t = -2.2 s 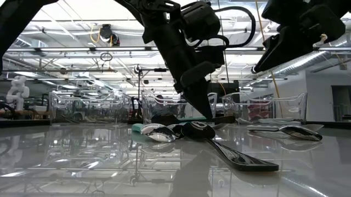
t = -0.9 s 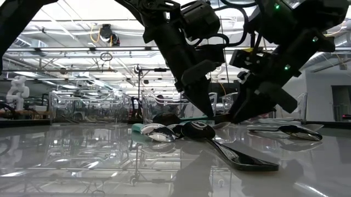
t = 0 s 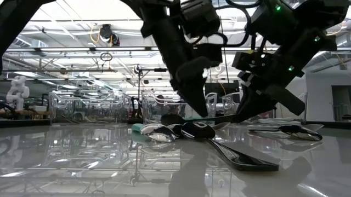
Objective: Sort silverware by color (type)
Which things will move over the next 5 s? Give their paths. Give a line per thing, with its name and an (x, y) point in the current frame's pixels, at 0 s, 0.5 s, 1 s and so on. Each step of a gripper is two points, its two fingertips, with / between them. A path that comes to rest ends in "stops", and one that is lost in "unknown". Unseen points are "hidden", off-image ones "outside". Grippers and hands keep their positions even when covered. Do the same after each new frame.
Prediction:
metal spoon: (201, 119) (208, 100) (207, 80) (209, 68) (211, 55) (211, 55) (211, 55) (211, 56) (210, 57) (202, 62) (194, 66)
robot's left gripper: (204, 116)/(205, 116) (196, 93)/(199, 93) (204, 75)/(206, 74) (204, 77)/(209, 73) (204, 78)/(208, 74) (208, 74)/(212, 70) (210, 70)/(214, 66) (211, 69)/(213, 66) (214, 67)/(217, 63) (214, 67)/(216, 64) (208, 71)/(208, 71)
robot's right gripper: (236, 121)/(236, 121) (245, 101)/(245, 101) (245, 81)/(245, 81) (246, 71)/(246, 71) (248, 59)/(248, 59) (248, 59)/(248, 59) (248, 59)/(248, 59) (248, 60)/(248, 60) (248, 61)/(248, 60) (248, 61)/(248, 60) (248, 64)/(247, 58)

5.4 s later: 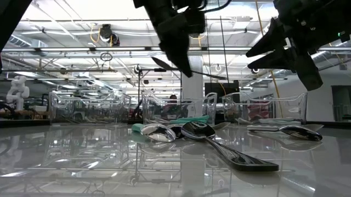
metal spoon: (188, 70) (162, 72) (140, 78) (119, 85) (99, 92) (91, 101) (92, 112) (91, 118) stops
robot's left gripper: (191, 76)/(191, 76) (162, 79)/(162, 79) (138, 55)/(138, 55) (116, 56)/(116, 56) (99, 89)/(99, 89) (93, 108)/(93, 108) (96, 109)/(96, 111) (97, 108)/(97, 109) (113, 78)/(114, 79) (123, 66)/(125, 66) (141, 80)/(143, 80)
robot's right gripper: (249, 66)/(247, 56) (251, 69)/(249, 61) (263, 68)/(259, 63) (261, 63)/(257, 58) (253, 49)/(249, 44) (250, 44)/(246, 39) (250, 44)/(246, 39) (250, 44)/(246, 39) (250, 44)/(246, 39) (250, 49)/(246, 48) (249, 64)/(243, 62)

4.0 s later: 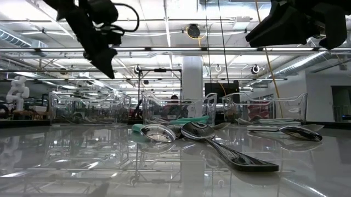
white-handled spoon: (285, 128) (285, 128) (285, 128) (285, 128) (285, 128) (285, 128) (285, 128) (285, 128) (285, 128) (278, 128) (273, 107)
metal spoon: (287, 132) (287, 132) (287, 132) (287, 132) (287, 132) (287, 132) (287, 132) (287, 132) (287, 132) (278, 132) (275, 132)
robot's left gripper: (113, 78)/(114, 79) (123, 66)/(125, 66) (141, 80)/(143, 80) (141, 87)/(142, 87) (142, 86)/(143, 86) (148, 85)/(149, 85) (149, 85)/(150, 85) (149, 85)/(150, 85) (149, 85)/(150, 85) (150, 85)/(151, 85) (154, 81)/(155, 81)
robot's right gripper: (250, 44)/(246, 39) (250, 49)/(246, 48) (249, 64)/(243, 62) (266, 47)/(254, 45) (268, 48)/(254, 45) (275, 62)/(260, 59) (287, 107)/(267, 105) (284, 123)/(264, 122) (285, 135)/(270, 134) (284, 136)/(283, 136) (287, 114)/(285, 114)

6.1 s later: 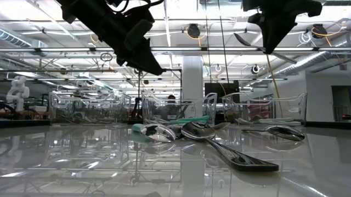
white-handled spoon: (265, 49) (264, 47) (259, 48) (257, 55) (256, 71) (258, 90) (257, 100) (258, 105) (261, 114) (263, 120) (263, 121)
robot's right gripper: (269, 53)/(269, 53) (267, 49)/(267, 49) (260, 47)/(260, 47) (257, 55)/(257, 55) (260, 74)/(260, 74) (261, 91)/(261, 90) (260, 100)/(260, 100) (260, 103)/(260, 103) (265, 113)/(265, 113) (265, 115)/(265, 114) (255, 93)/(256, 91)

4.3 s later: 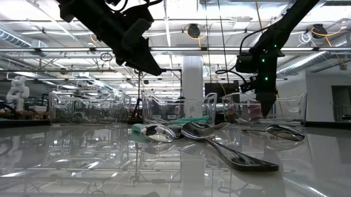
metal spoon: (275, 132) (275, 132) (275, 132) (275, 132) (275, 132) (275, 132) (275, 132) (275, 132) (274, 126) (272, 119) (269, 118)
robot's left gripper: (160, 75)/(161, 74) (160, 75)/(161, 74) (160, 74)/(161, 74) (160, 74)/(161, 74) (164, 73)/(164, 73) (191, 80)/(191, 83) (203, 84)/(208, 87) (201, 85)/(207, 89) (200, 85)/(206, 89) (201, 85)/(208, 87) (204, 82)/(210, 84)
robot's right gripper: (265, 115)/(265, 114) (262, 108)/(263, 106) (251, 73)/(253, 74) (243, 64)/(240, 68) (253, 66)/(245, 70) (266, 76)/(255, 79) (284, 105)/(258, 101) (277, 116)/(252, 112) (281, 141)/(260, 139) (272, 133)/(269, 133) (268, 120)/(268, 120)

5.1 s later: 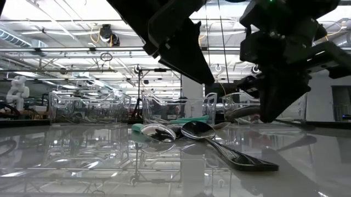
metal spoon: (268, 118) (259, 111) (245, 100) (234, 93) (225, 89) (225, 89) (223, 94) (221, 92) (231, 68) (231, 67) (229, 73)
robot's left gripper: (204, 81)/(211, 83) (212, 72)/(219, 74) (207, 58)/(218, 66) (196, 61)/(207, 74) (190, 64)/(194, 69) (193, 66)/(193, 66) (191, 81)/(191, 81) (186, 82)/(186, 82) (202, 61)/(202, 60) (196, 65)/(196, 65) (195, 66)/(196, 66)
robot's right gripper: (264, 121)/(263, 121) (250, 112)/(249, 113) (239, 104)/(239, 104) (218, 90)/(218, 90) (214, 86)/(214, 87) (210, 84)/(208, 87) (217, 82)/(214, 82) (222, 82)/(220, 78) (230, 87)/(228, 80) (236, 85)/(234, 77) (238, 85)/(236, 80)

